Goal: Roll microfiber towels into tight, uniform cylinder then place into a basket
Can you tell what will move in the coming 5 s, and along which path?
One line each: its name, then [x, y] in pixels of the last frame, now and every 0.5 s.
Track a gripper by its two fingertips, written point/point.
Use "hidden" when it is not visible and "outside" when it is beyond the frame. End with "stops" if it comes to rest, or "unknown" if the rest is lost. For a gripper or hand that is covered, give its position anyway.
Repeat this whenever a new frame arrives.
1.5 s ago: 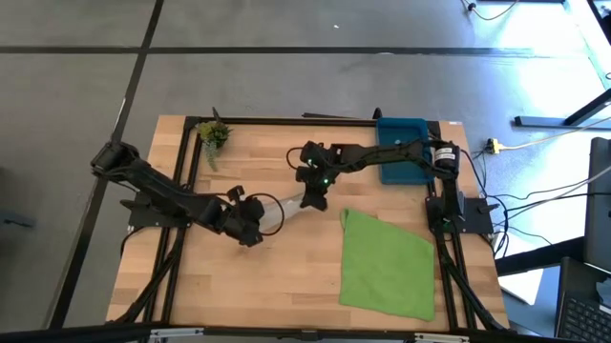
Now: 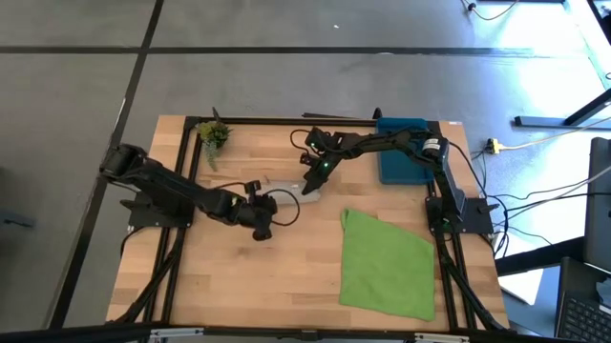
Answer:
rolled gray towel: [291, 192] [292, 192] [293, 191] [295, 192] [298, 207] [298, 215] stops
robot's left gripper: [273, 205]/[275, 211] [275, 193]/[277, 199] [274, 181]/[276, 186] [276, 179]/[278, 184] [279, 199]/[279, 205] [284, 214]/[284, 220] [284, 205]/[284, 211] [278, 204]/[279, 210] stops
robot's right gripper: [303, 195]/[303, 194] [302, 195]/[303, 194] [302, 196]/[302, 196] [303, 199]/[304, 199] [307, 212]/[307, 212] [307, 217]/[307, 217] [308, 217]/[308, 217] [308, 217]/[308, 217] [307, 216]/[308, 216] [305, 214]/[306, 213] [307, 200]/[309, 197]

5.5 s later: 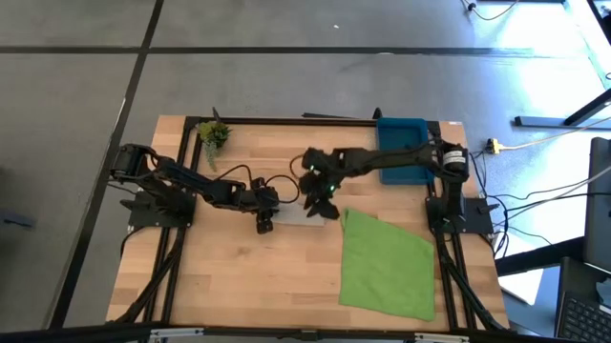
robot's right gripper: [308, 217]/[305, 210] [306, 218]/[304, 210] [306, 215]/[304, 206] [314, 218]/[311, 209] [314, 227]/[311, 217] [309, 226]/[306, 216] stops

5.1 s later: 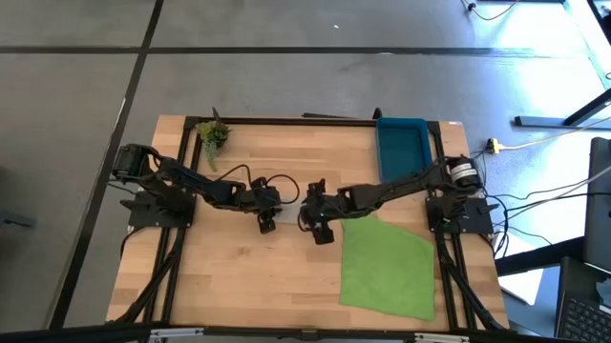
robot's right gripper: [305, 228]/[303, 203] [303, 222]/[300, 199] [302, 223]/[300, 201] [302, 226]/[297, 205] [303, 225]/[301, 205] [302, 220]/[301, 209] stops

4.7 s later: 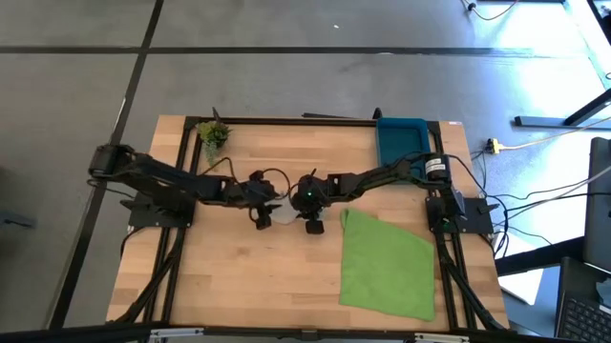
rolled gray towel: [298, 212] [302, 201] [315, 179] [366, 148] [399, 140] [399, 143] [397, 144] [395, 145] [393, 147] stops
robot's left gripper: [281, 197]/[282, 206] [274, 203]/[275, 212] [271, 206]/[273, 216] [272, 202]/[274, 212] [272, 194]/[275, 204] [276, 187]/[278, 196] stops
robot's right gripper: [299, 218]/[298, 215] [304, 210]/[303, 208] [314, 183]/[314, 179] [362, 149]/[364, 146] [401, 140]/[404, 138] [392, 142]/[394, 140] [392, 144]/[395, 143] [390, 146]/[393, 145] [387, 150]/[390, 149] [384, 151]/[389, 150] [379, 152]/[389, 150]

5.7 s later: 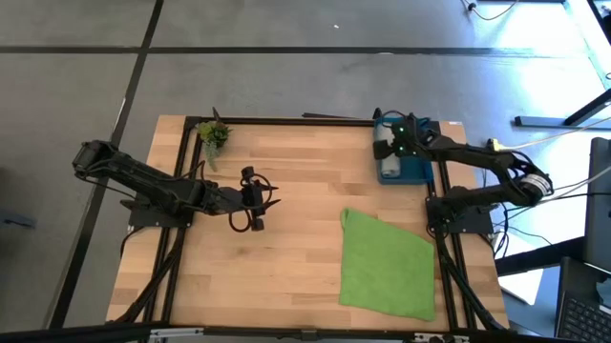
green microfiber towel: [386, 266] [386, 266] [386, 266] [386, 266] [386, 266] [386, 266] [386, 266] [385, 265] [373, 255] [353, 238] [334, 223]
robot's left gripper: [279, 190]/[281, 199] [279, 190]/[281, 199] [290, 196]/[292, 206] [331, 205]/[330, 215] [340, 204]/[341, 212] [345, 206]/[346, 214] [343, 208]/[344, 216] [343, 212]/[344, 217] [337, 210]/[337, 210] [304, 188]/[304, 188] [293, 179]/[293, 179]
robot's right gripper: [378, 147]/[390, 145] [382, 137]/[394, 136] [379, 147]/[388, 139] [370, 174]/[374, 159] [371, 200]/[369, 182] [373, 206]/[370, 189] stops

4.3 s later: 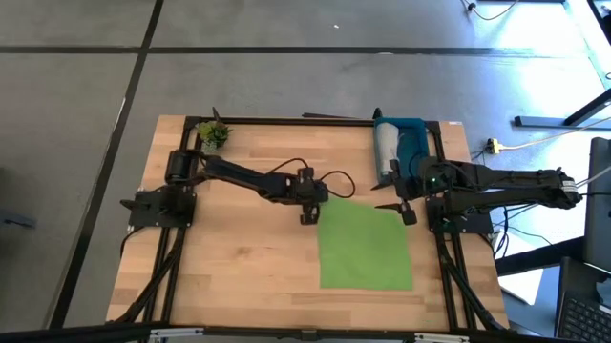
green microfiber towel: [362, 245] [339, 227] [334, 223] stops
robot's left gripper: [320, 197]/[320, 197] [293, 180]/[293, 180] [293, 177]/[293, 181] [298, 191]/[299, 196] [298, 245]/[297, 250] [300, 251]/[299, 257] [300, 256]/[298, 261] stops
robot's right gripper: [375, 207]/[371, 191] [375, 207]/[371, 191] [375, 207]/[371, 191] [375, 208]/[371, 191] [377, 210]/[373, 193] [384, 234]/[378, 219] [384, 250]/[380, 235] [378, 255]/[375, 239] [381, 260]/[377, 244] [378, 260]/[375, 244] [376, 255]/[374, 244]

